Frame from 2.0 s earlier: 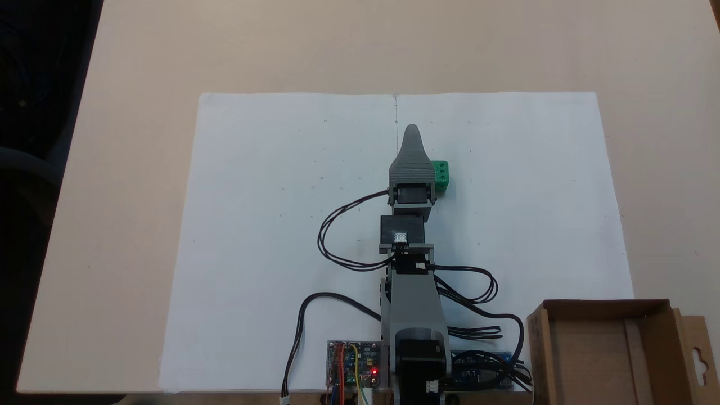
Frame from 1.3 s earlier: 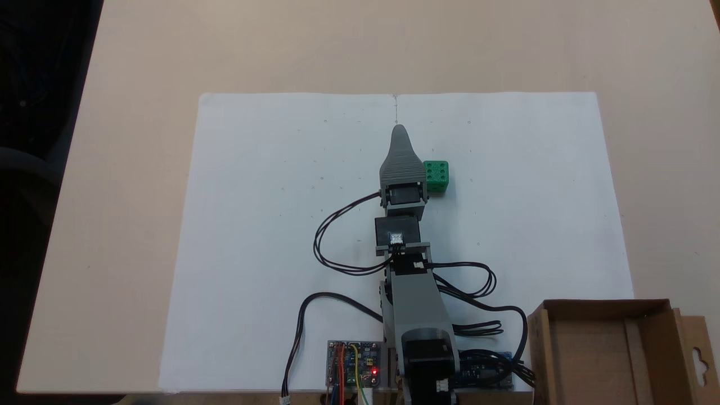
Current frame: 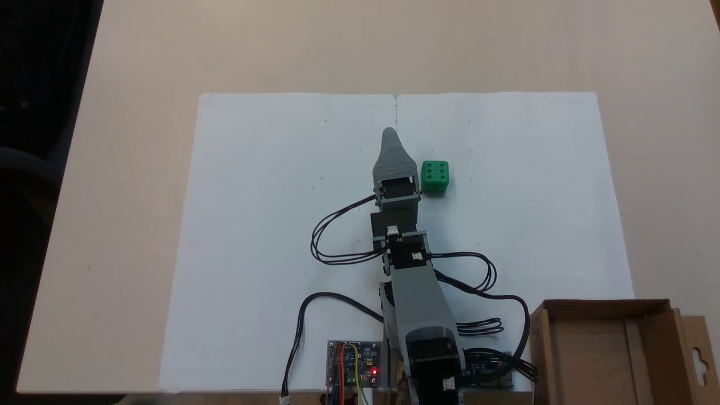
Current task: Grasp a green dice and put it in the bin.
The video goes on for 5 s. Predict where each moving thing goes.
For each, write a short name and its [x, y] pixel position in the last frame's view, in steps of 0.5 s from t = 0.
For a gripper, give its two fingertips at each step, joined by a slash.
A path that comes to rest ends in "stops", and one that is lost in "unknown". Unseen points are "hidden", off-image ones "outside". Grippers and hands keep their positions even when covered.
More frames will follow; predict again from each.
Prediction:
gripper: [384, 121]/[383, 146] [378, 93]/[379, 130] [398, 112]/[398, 153] [412, 110]/[412, 150] [420, 129]/[421, 166] [430, 135]/[429, 170] [433, 141]/[432, 175] [431, 146]/[430, 178] stops

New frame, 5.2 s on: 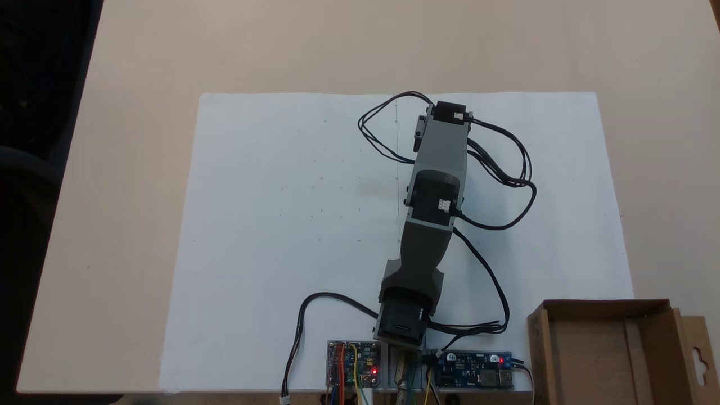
gripper: [431, 152]/[430, 179] [431, 156]/[430, 179] [435, 151]/[434, 173] [443, 151]/[442, 168] [575, 121]/[557, 138] [696, 255]/[667, 259] [666, 333]/[638, 334] [676, 329]/[628, 332] outside/[674, 283] [678, 59]/[638, 93] [461, 44]/[447, 85]

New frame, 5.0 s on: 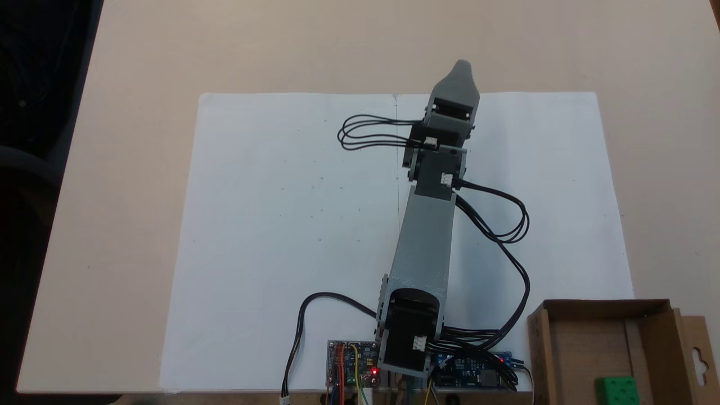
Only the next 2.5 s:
gripper: [461, 44]/[447, 85] [408, 128]/[402, 162] [406, 135]/[401, 162] [412, 122]/[406, 136] [420, 123]/[414, 133] [421, 123]/[415, 133]

